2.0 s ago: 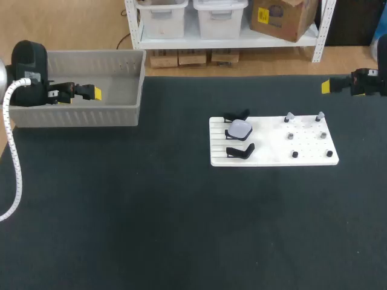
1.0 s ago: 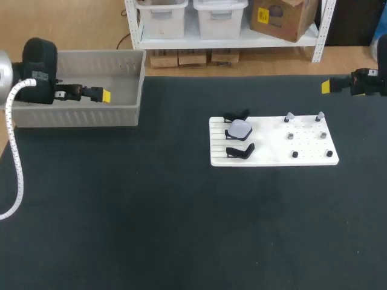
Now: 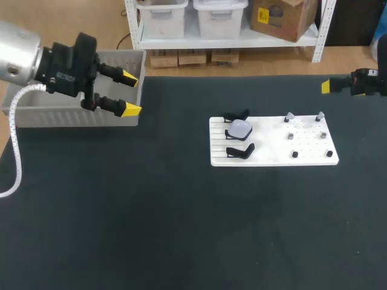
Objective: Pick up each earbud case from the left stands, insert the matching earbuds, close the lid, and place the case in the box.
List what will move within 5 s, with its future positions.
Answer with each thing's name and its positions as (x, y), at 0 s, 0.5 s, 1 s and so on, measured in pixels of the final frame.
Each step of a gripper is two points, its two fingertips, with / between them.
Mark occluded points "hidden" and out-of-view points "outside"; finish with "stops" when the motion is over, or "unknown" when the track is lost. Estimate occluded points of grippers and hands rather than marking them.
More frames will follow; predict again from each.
robot's left gripper: (136, 84)/(138, 110) (144, 83)/(143, 107) (151, 84)/(148, 111) (179, 94)/(174, 120) (200, 106)/(194, 130) (209, 121)/(205, 139) (218, 121)/(214, 142) (222, 120)/(218, 141) (229, 120)/(225, 138) (232, 122)/(230, 137) (233, 126)/(232, 137)

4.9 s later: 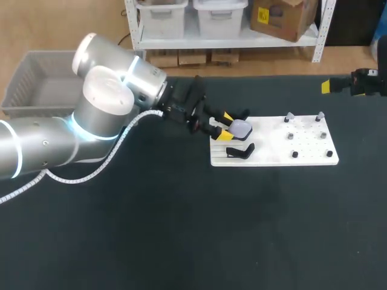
lavender earbud case: (239, 129) (239, 129) (240, 129) (241, 129) (238, 122) (235, 115) (232, 108) stops
robot's left gripper: (233, 125)/(231, 137) (235, 127)/(233, 138) (236, 128)/(234, 138) (236, 130)/(235, 136) (233, 114)/(232, 120) (227, 109)/(226, 115) stops
robot's right gripper: (324, 90)/(351, 92) (324, 90)/(351, 92) (324, 90)/(351, 92) (324, 90)/(351, 92) (324, 90)/(351, 92) (324, 90)/(351, 92) (324, 90)/(351, 92) (324, 91)/(351, 92) (299, 109)/(325, 101) (261, 117)/(289, 109) (237, 119)/(266, 111)

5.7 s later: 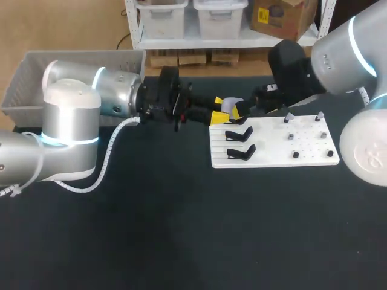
robot's right gripper: (236, 116)/(265, 110) (237, 109)/(267, 105) (253, 88)/(284, 80) (292, 102)/(328, 87) (300, 108)/(336, 92) (299, 110)/(335, 95) (301, 116)/(335, 103) (307, 120)/(332, 108) (309, 124)/(331, 114) (313, 123)/(328, 116) (313, 122)/(327, 116)

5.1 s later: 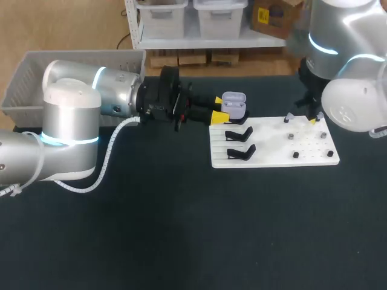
lavender earbud: (320, 115) (320, 115) (320, 115) (323, 110) (327, 100) (329, 95) (319, 99) (302, 106) (299, 109) (288, 106) (273, 102)
robot's left gripper: (230, 109)/(228, 116) (230, 109)/(228, 116) (230, 109)/(228, 116) (230, 109)/(228, 116) (230, 109)/(228, 116) (230, 109)/(228, 116) (230, 109)/(229, 116) (230, 109)/(228, 116) (230, 109)/(228, 116) (230, 109)/(229, 116) (236, 114)/(235, 122)
robot's right gripper: (314, 122)/(327, 117) (314, 120)/(326, 116) (316, 120)/(325, 117) (318, 118)/(324, 116) (317, 106)/(324, 104) (325, 99)/(332, 97) (315, 110)/(322, 109) (293, 112)/(302, 112) (295, 112)/(304, 112) (274, 109)/(283, 110) (267, 105)/(276, 107)

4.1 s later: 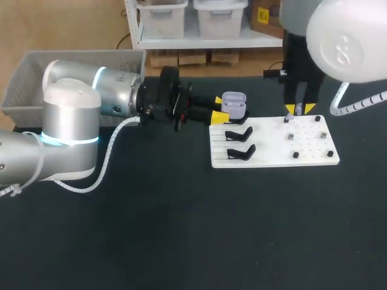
lavender earbud case: (233, 106) (237, 108) (240, 111) stops
lavender earbud: (299, 109) (285, 105) (271, 101) (268, 100) (260, 98) (249, 99) (242, 101) (243, 104) (244, 107) stops
robot's left gripper: (230, 109)/(228, 116) (231, 109)/(230, 117) (237, 115)/(236, 123) stops
robot's right gripper: (295, 112)/(304, 112) (273, 108)/(282, 109) (265, 103)/(273, 105) (264, 103)/(273, 105) (258, 98)/(266, 101) (246, 101)/(253, 104) (241, 103)/(249, 106) (242, 105)/(249, 108) (243, 106)/(250, 109) (230, 93)/(255, 105) (279, 81)/(299, 90)

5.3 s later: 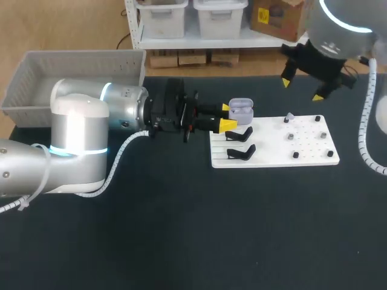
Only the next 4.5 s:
lavender earbud: (290, 116) (290, 116) (290, 116) (290, 116) (290, 116) (290, 116) (290, 116) (289, 116) (290, 115) (295, 107)
robot's right gripper: (290, 86)/(314, 97) (288, 99)/(313, 111) (280, 97)/(313, 114) (281, 99)/(315, 115) (285, 107)/(311, 116) (286, 115)/(303, 119) (285, 116)/(299, 120) (286, 118)/(296, 120) (287, 117)/(293, 119) (291, 109)/(297, 111)

